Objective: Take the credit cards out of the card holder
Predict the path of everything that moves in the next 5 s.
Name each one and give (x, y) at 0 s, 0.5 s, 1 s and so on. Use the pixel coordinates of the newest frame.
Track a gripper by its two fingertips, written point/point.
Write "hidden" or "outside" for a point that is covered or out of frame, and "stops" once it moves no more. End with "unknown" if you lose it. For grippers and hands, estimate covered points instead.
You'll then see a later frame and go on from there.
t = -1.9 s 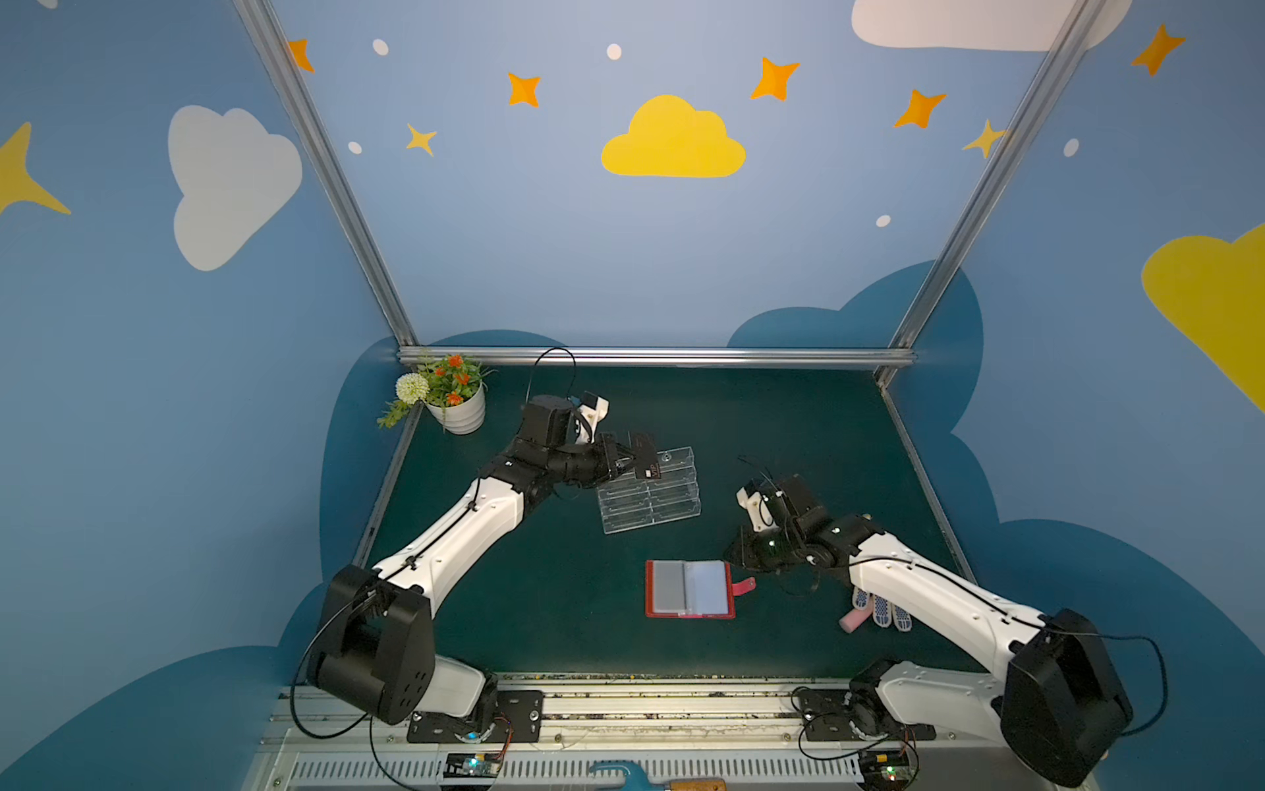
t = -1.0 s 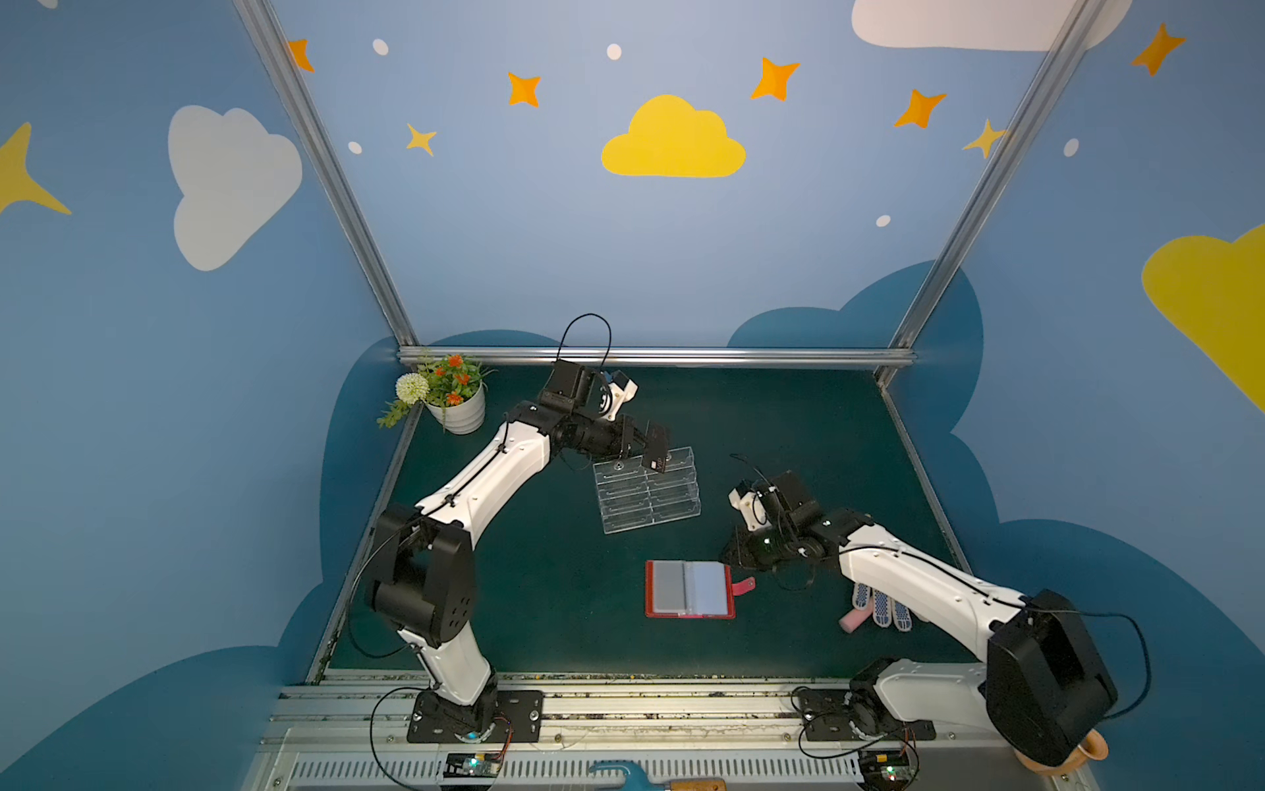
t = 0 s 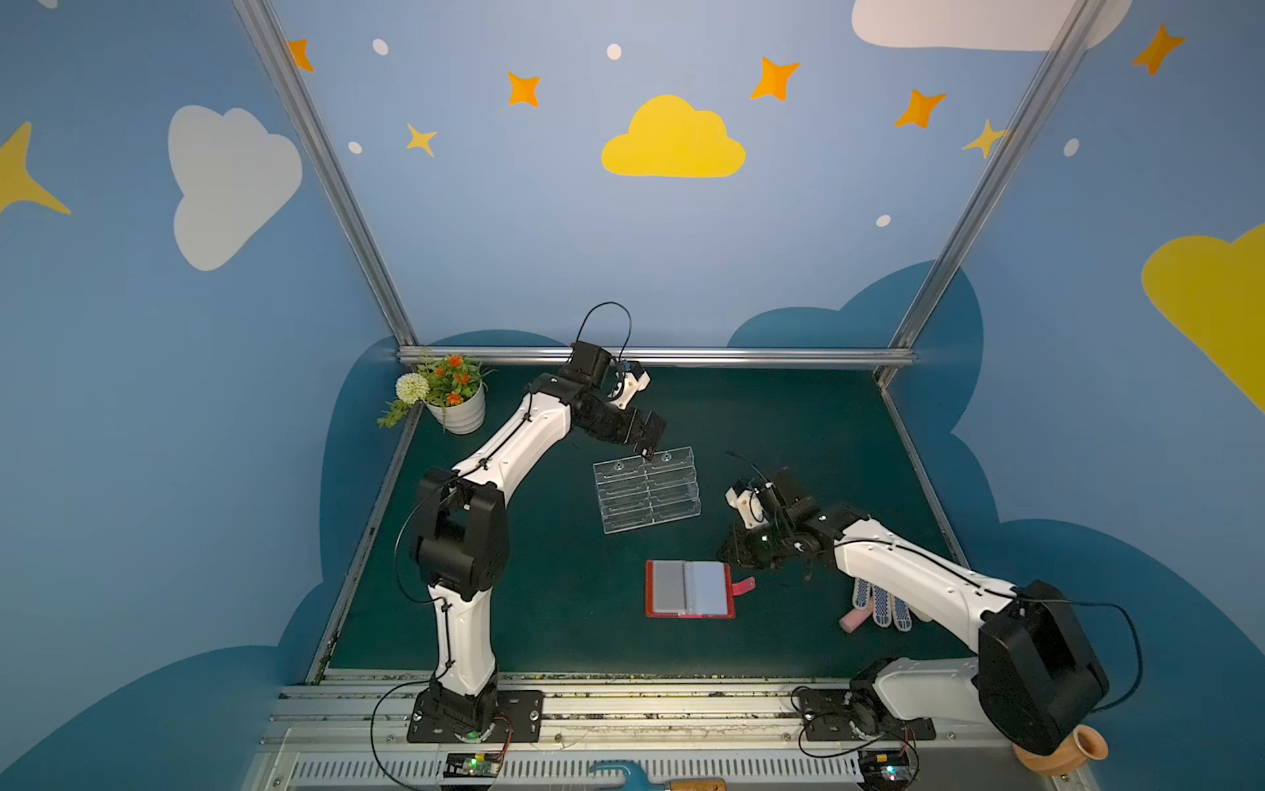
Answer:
black credit card: (650, 435) (654, 439) (657, 446) (660, 447) (663, 444) (666, 441) (665, 446) (664, 451) stops
left gripper: (648, 429)/(644, 435) (652, 433)/(648, 439) (655, 440)/(651, 445) (658, 441)/(654, 445) (661, 438)/(657, 442) (664, 435)/(660, 439) (663, 440)/(659, 444) (662, 445)/(659, 449) (664, 449)/(660, 453) stops

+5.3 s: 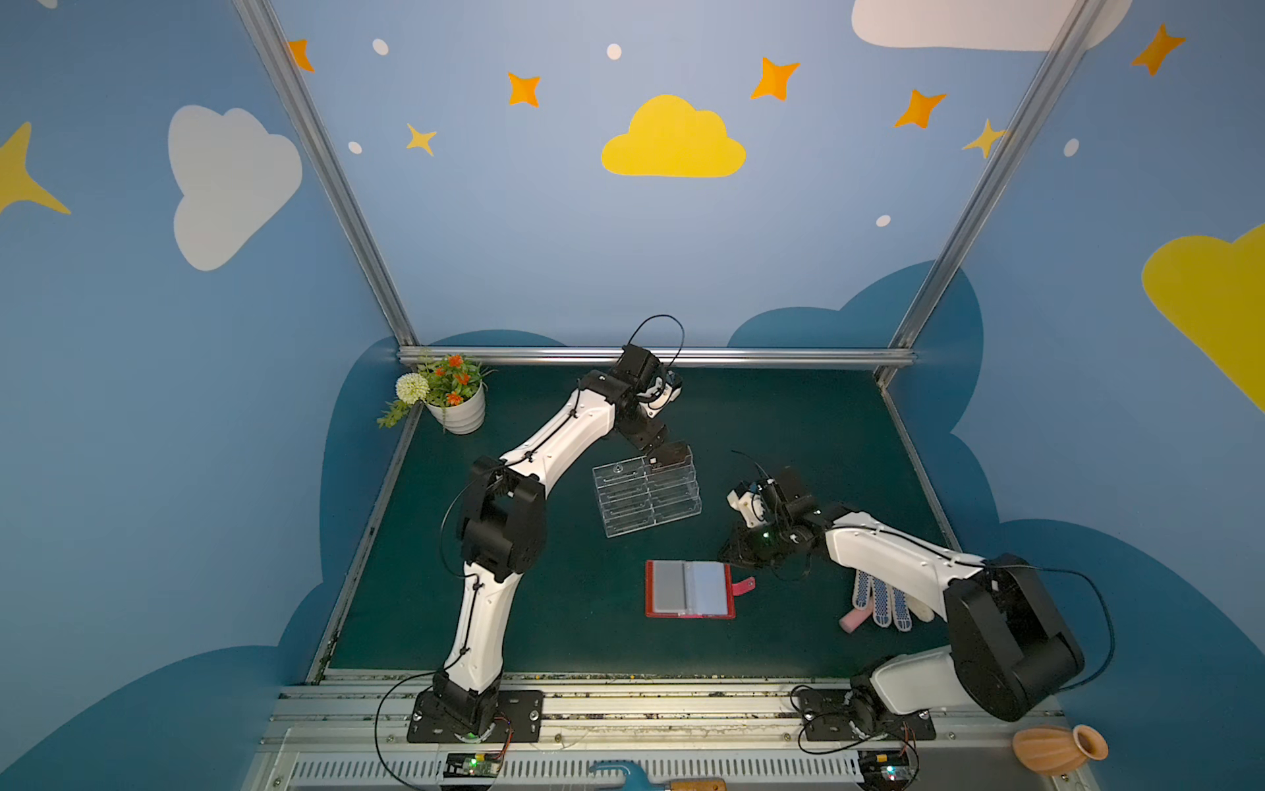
left gripper: (666, 433)/(650, 453) (672, 405)/(662, 433) (632, 528)/(623, 548) (642, 568)/(634, 587) (654, 577)/(641, 593) (658, 578)/(647, 592) stops
right gripper: (721, 552)/(735, 570) (719, 542)/(729, 562) (712, 571)/(727, 589) (716, 584)/(727, 594) (716, 586)/(726, 594) (715, 584)/(725, 592) (714, 582)/(724, 591) (714, 580)/(724, 590) (706, 570)/(718, 589) (672, 575)/(686, 594) (666, 581)/(678, 599)

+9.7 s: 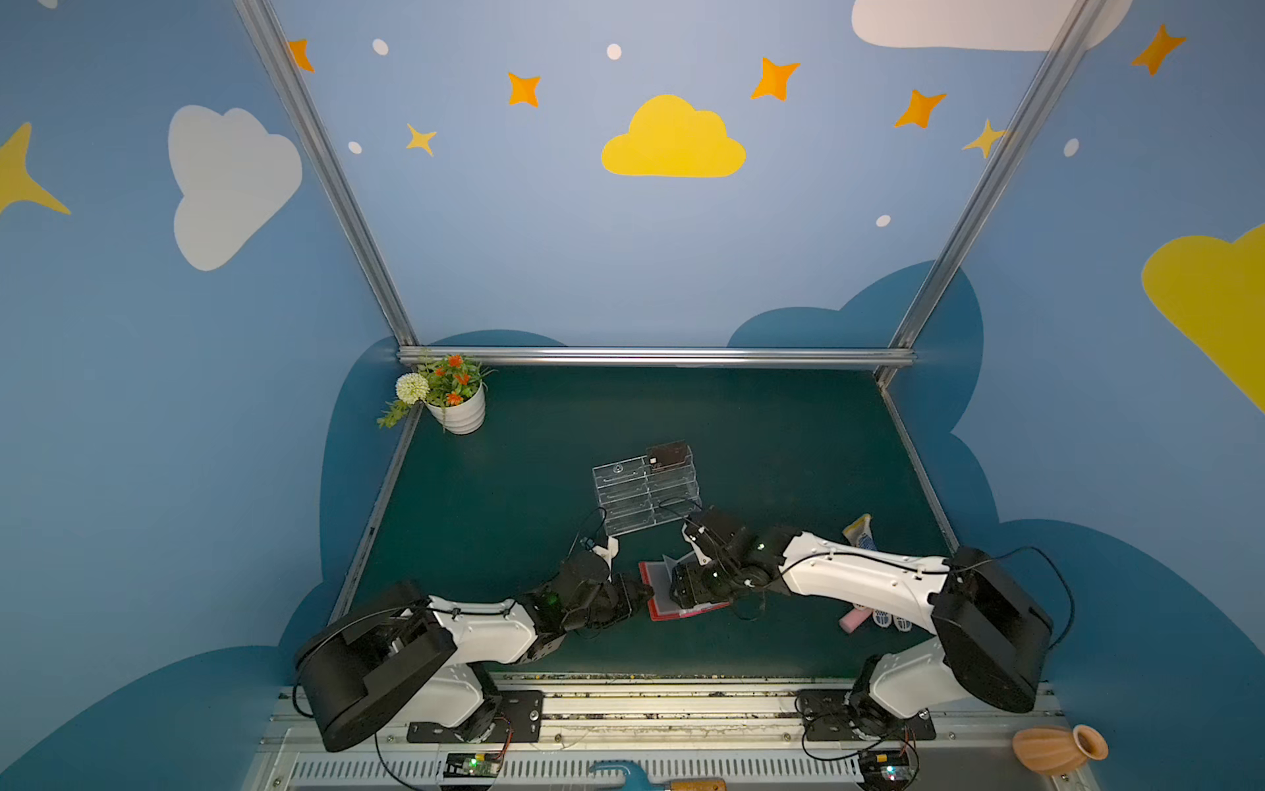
left gripper: (652, 589)/(650, 595) (650, 591)/(648, 597) (650, 591)/(648, 597) (650, 583)/(644, 597) (650, 568)/(640, 589) (660, 573)/(648, 593) (665, 570)/(651, 591) (672, 568)/(657, 589) (682, 569)/(667, 589) (689, 571)/(676, 589) (691, 573)/(679, 589)
right gripper: (670, 591)/(682, 607) (666, 591)/(678, 607) (670, 589)/(684, 605) (684, 587)/(694, 603) (690, 581)/(700, 597) (694, 581)/(704, 597) (705, 586)/(715, 600) (714, 589)/(724, 601) stops

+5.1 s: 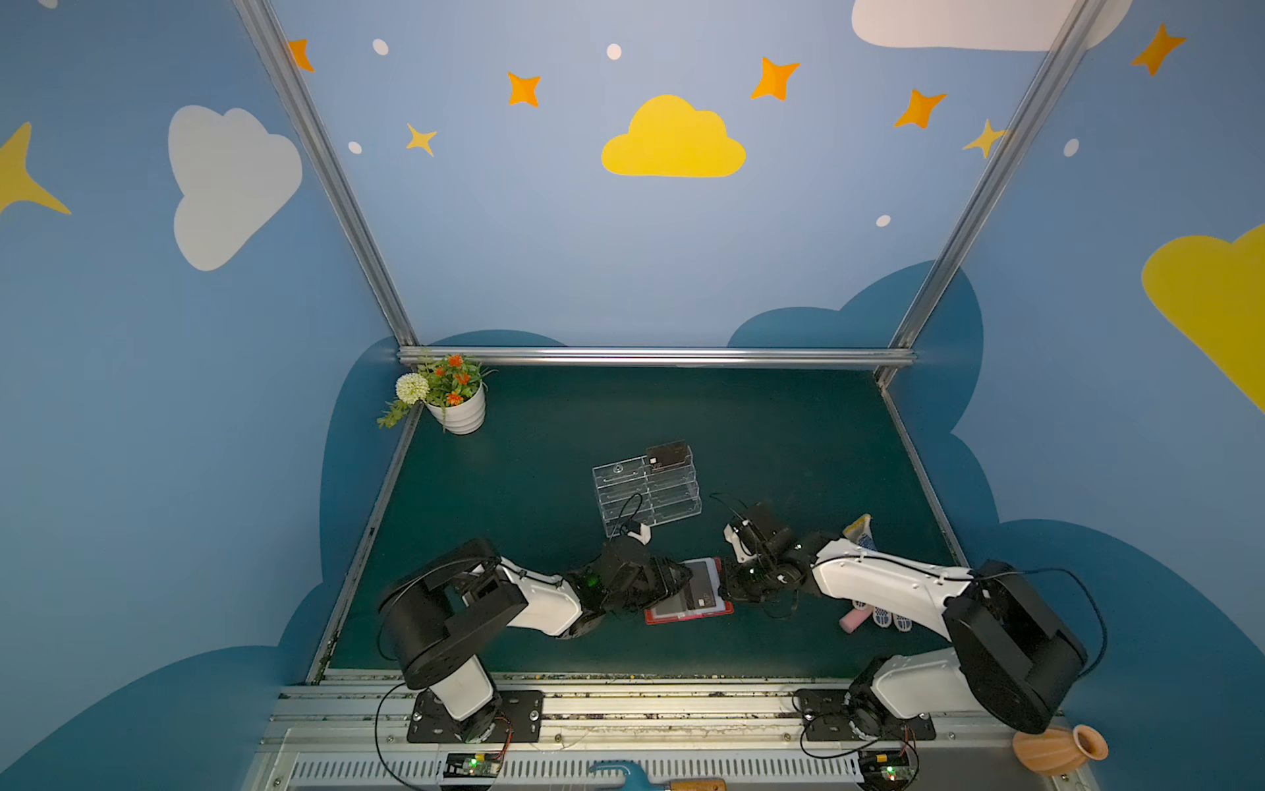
black credit card: (702, 583) (698, 583) (691, 583) (682, 583) (677, 583) (676, 583) (676, 583) (676, 583) (675, 581) (668, 571) (660, 551)
left gripper: (692, 573)/(680, 589) (688, 575)/(678, 591) (678, 580)/(675, 589) (671, 581)/(669, 587) (669, 581)/(667, 587) (668, 581)/(666, 587) (668, 581)/(666, 587) (669, 583)/(667, 589) (668, 581)/(667, 587) (661, 571)/(661, 577) (652, 553)/(652, 558)
right gripper: (721, 589)/(731, 601) (718, 589)/(728, 601) (717, 589)/(727, 600) (714, 583)/(724, 595) (712, 573)/(722, 585) (702, 575)/(712, 586) (692, 580)/(702, 592) (690, 581)/(700, 593) (690, 580)/(700, 592) (692, 573)/(704, 585) (703, 564)/(716, 578)

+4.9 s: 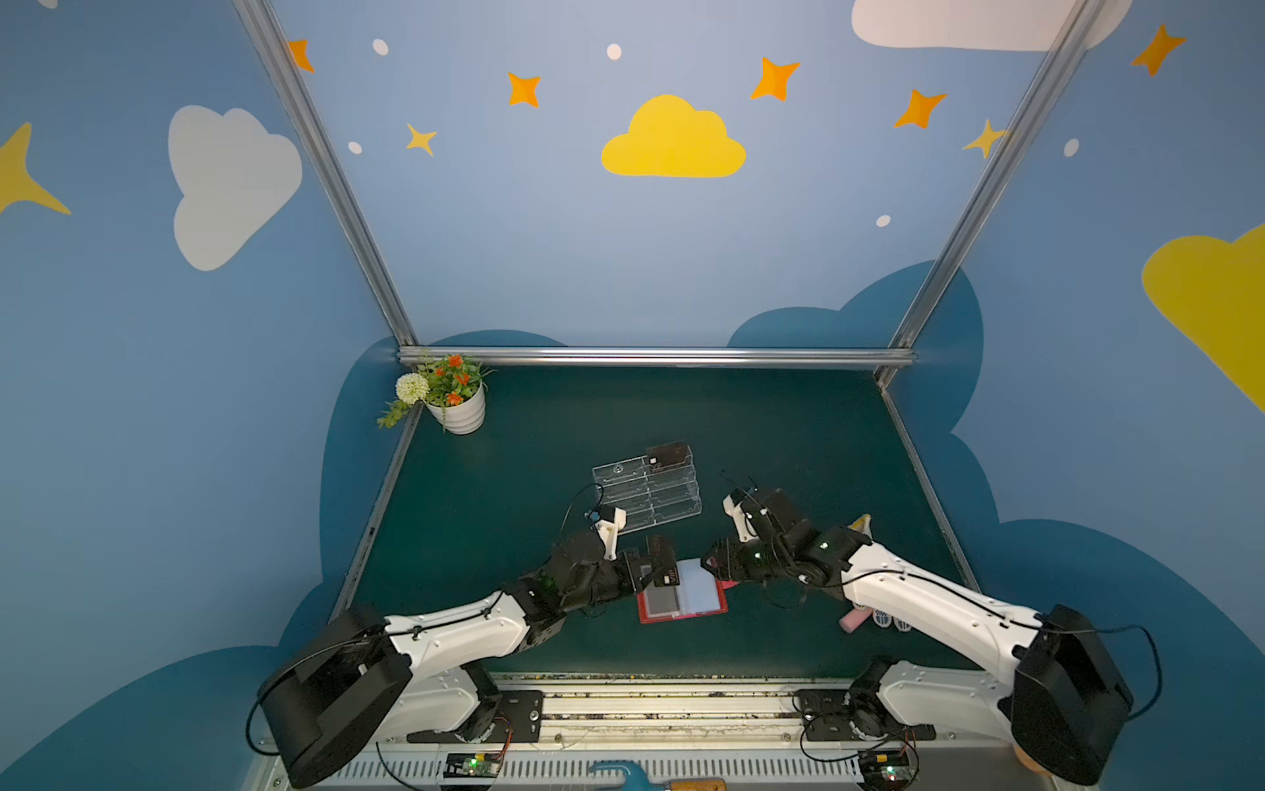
black credit card: (662, 562) (649, 506) (636, 451) (649, 439) (655, 431) (654, 431) (654, 433) (657, 436) stops
left gripper: (654, 564)/(654, 570) (642, 508)/(642, 514) (630, 453)/(630, 459) (643, 436)/(642, 441) (650, 425)/(647, 431) (648, 425)/(644, 431) (651, 428)/(647, 433) (655, 430)/(651, 436) stops

